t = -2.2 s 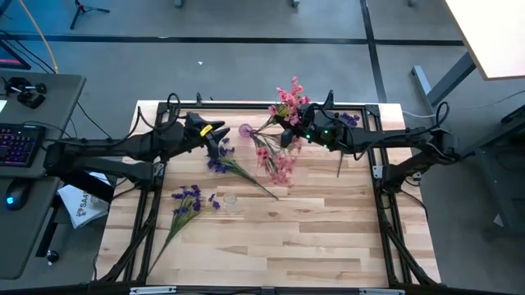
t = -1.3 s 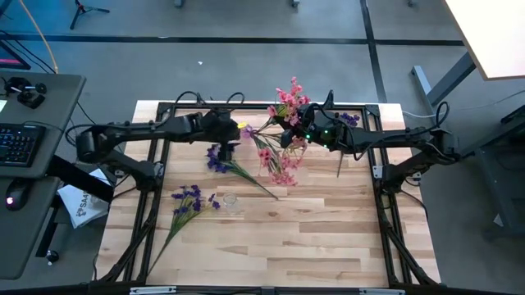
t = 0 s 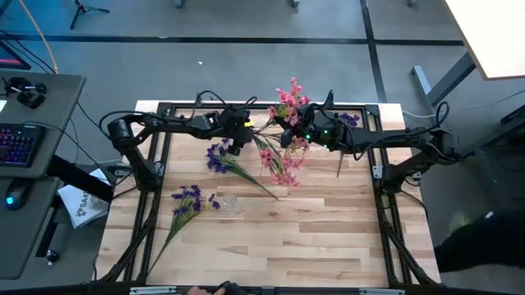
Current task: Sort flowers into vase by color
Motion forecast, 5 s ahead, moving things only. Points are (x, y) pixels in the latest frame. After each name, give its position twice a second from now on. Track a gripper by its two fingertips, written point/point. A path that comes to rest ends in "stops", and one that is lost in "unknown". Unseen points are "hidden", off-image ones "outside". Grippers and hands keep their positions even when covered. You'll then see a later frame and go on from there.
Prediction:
pink glass vase: (247, 131) (249, 130) (257, 128) (266, 134) (269, 137) (269, 137) (272, 135) (274, 132) (273, 126) (272, 120) (273, 119)
pink flower bunch: (285, 107) (285, 107) (293, 102) (294, 100) (293, 105) (293, 103) (299, 93) (304, 84) (301, 85) (299, 85) (297, 83)
pink flower bunch: (279, 157) (281, 156) (293, 143) (300, 145) (302, 147) (301, 146) (301, 137) (301, 128) (304, 122) (306, 117) (303, 103)
robot's left gripper: (253, 128)/(251, 139) (256, 130)/(255, 133) (265, 126)/(266, 129) (276, 132)/(277, 135) (280, 136)/(281, 139) (282, 135)/(283, 140) (281, 130)/(283, 134) (281, 125)/(282, 129) (283, 128)/(285, 132) (277, 111)/(279, 115) (276, 109)/(277, 112)
robot's right gripper: (275, 116)/(275, 116) (275, 116)/(275, 116) (279, 109)/(279, 109) (284, 112)/(284, 112) (284, 123)/(284, 123) (283, 118)/(284, 117) (284, 107)/(293, 99) (288, 95)/(298, 87) (283, 117)/(293, 110) (291, 112)/(301, 104) (304, 100)/(314, 90)

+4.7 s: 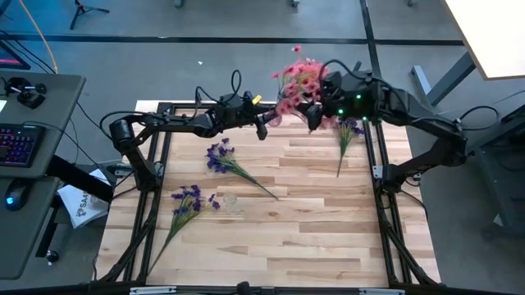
pink glass vase: (273, 119) (273, 119) (272, 128) (274, 125) (275, 123) (272, 121) (269, 117) (265, 118) (274, 127) (290, 121) (289, 113)
pink flower bunch: (297, 84) (297, 83) (284, 83) (281, 84) (285, 85) (310, 87) (309, 79) (293, 64) (270, 57) (295, 61) (302, 53)
pink flower bunch: (304, 105) (303, 102) (292, 97) (295, 99) (301, 100) (313, 101) (314, 91) (302, 74) (294, 64) (308, 67) (318, 64)
robot's left gripper: (276, 109)/(278, 113) (276, 109)/(277, 112) (273, 118)/(275, 121) (275, 116)/(277, 120) (279, 114)/(282, 120) (276, 117)/(280, 123) (274, 113)/(276, 116) (270, 104)/(272, 107) (277, 114)/(278, 116) (296, 112)/(298, 116) (292, 98)/(295, 102)
robot's right gripper: (294, 106)/(303, 97) (312, 91)/(321, 82) (329, 88)/(338, 78) (334, 100)/(343, 89) (334, 102)/(343, 91) (330, 102)/(340, 92) (329, 103)/(339, 93) (329, 128)/(340, 119) (306, 141)/(306, 141) (311, 108)/(311, 108) (312, 97)/(312, 97)

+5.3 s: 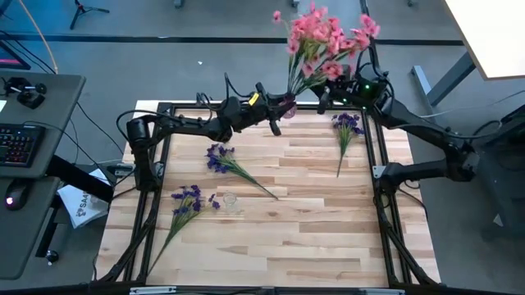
pink glass vase: (288, 108) (288, 110) (287, 109) (290, 115) (288, 110) (290, 116) (288, 113) (275, 127) (269, 134) stops
pink flower bunch: (306, 48) (286, 45) (284, 40) (279, 46) (297, 43) (292, 48) (302, 49) (291, 70) (285, 84) (289, 90) (291, 90)
pink flower bunch: (324, 61) (304, 64) (299, 55) (266, 66) (273, 60) (284, 68) (300, 68) (294, 84) (290, 99) (295, 105) (298, 107)
robot's left gripper: (292, 96)/(294, 100) (291, 94)/(293, 98) (290, 91)/(292, 95) (295, 102)/(296, 106) (292, 97)/(294, 101) (295, 102)/(297, 106) (292, 100)/(294, 103) (273, 115)/(275, 118) (273, 126)/(275, 129) (276, 124)/(278, 127) (276, 126)/(280, 132)
robot's right gripper: (304, 82)/(304, 82) (292, 82)/(292, 82) (298, 96)/(298, 96) (282, 95)/(282, 95) (297, 97)/(297, 97) (296, 92)/(296, 92) (320, 96)/(320, 96) (315, 106)/(315, 106) (302, 133)/(302, 133) (294, 136)/(294, 136) (283, 128)/(283, 128)

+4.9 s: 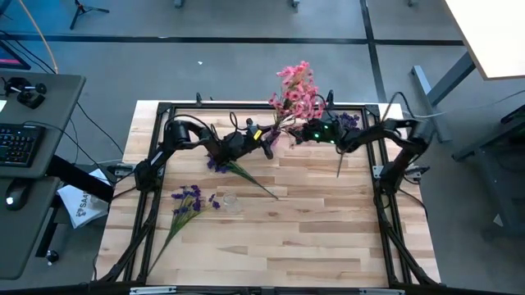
pink flower bunch: (293, 90) (282, 88) (271, 92) stops
pink flower bunch: (299, 107) (293, 107) (288, 107) stops
robot's left gripper: (276, 126)/(280, 132) (276, 126)/(280, 131) (276, 128)/(279, 133) (274, 127)/(278, 133) (273, 129)/(276, 134) (275, 129)/(279, 135) (275, 128)/(279, 134) (274, 127)/(281, 138) (260, 124)/(267, 135) (243, 124)/(249, 133) (242, 123)/(245, 128)
robot's right gripper: (286, 130)/(286, 130) (274, 124)/(274, 124) (274, 126)/(274, 126) (274, 125)/(274, 125) (274, 124)/(274, 124) (275, 125)/(275, 125) (275, 125)/(275, 125) (275, 125)/(275, 125) (277, 121)/(277, 121) (300, 125)/(300, 125) (328, 149)/(328, 149)

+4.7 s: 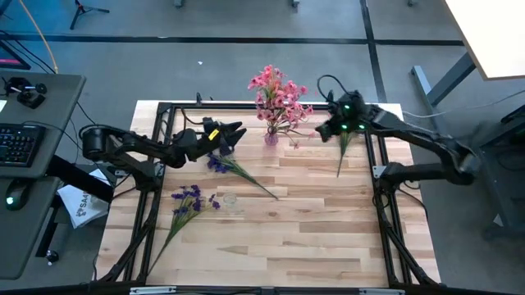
purple flower bunch: (231, 166) (231, 166) (231, 166) (231, 166) (231, 166) (231, 163) (229, 149) (227, 135) (225, 115) (212, 126) (211, 136)
robot's left gripper: (243, 124)/(247, 130) (243, 125)/(245, 127) (260, 161)/(260, 162) (221, 144)/(227, 158) (211, 158)/(216, 171) (212, 161)/(217, 174) (214, 155)/(218, 169) (213, 143)/(219, 157) (207, 137)/(206, 152) (234, 144)/(235, 164) (244, 150)/(244, 166)
robot's right gripper: (314, 129)/(314, 129) (323, 161)/(323, 160) (300, 205)/(303, 196) (272, 211)/(277, 202) (253, 193)/(259, 184) (249, 187)/(254, 180) (256, 190)/(256, 189) (264, 173)/(264, 172) (250, 154)/(250, 154) (240, 162)/(240, 162) (239, 169)/(239, 169)

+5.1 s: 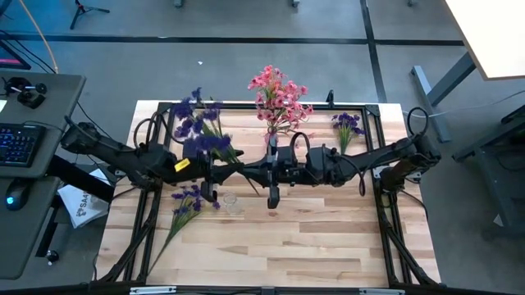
purple flower bunch: (211, 138) (208, 148) (205, 159) (204, 171) (206, 183) (208, 188) (210, 191) (211, 193) stops
robot's left gripper: (243, 152)/(244, 162) (232, 152)/(233, 152) (219, 170)/(219, 170) (228, 186)/(228, 186) (225, 185)/(226, 195) (216, 180)/(215, 197) (212, 159)/(211, 178) (213, 132)/(218, 147) (222, 118)/(229, 130) (225, 128)/(232, 139) (226, 124)/(232, 136)
robot's right gripper: (239, 169)/(239, 169) (243, 169)/(244, 160) (253, 174)/(256, 159) (254, 170)/(258, 156) (254, 171)/(258, 157) (260, 169)/(264, 154) (263, 167)/(267, 153) (293, 188)/(303, 180) (328, 163)/(340, 165) (338, 144)/(351, 146) (342, 145)/(346, 145)

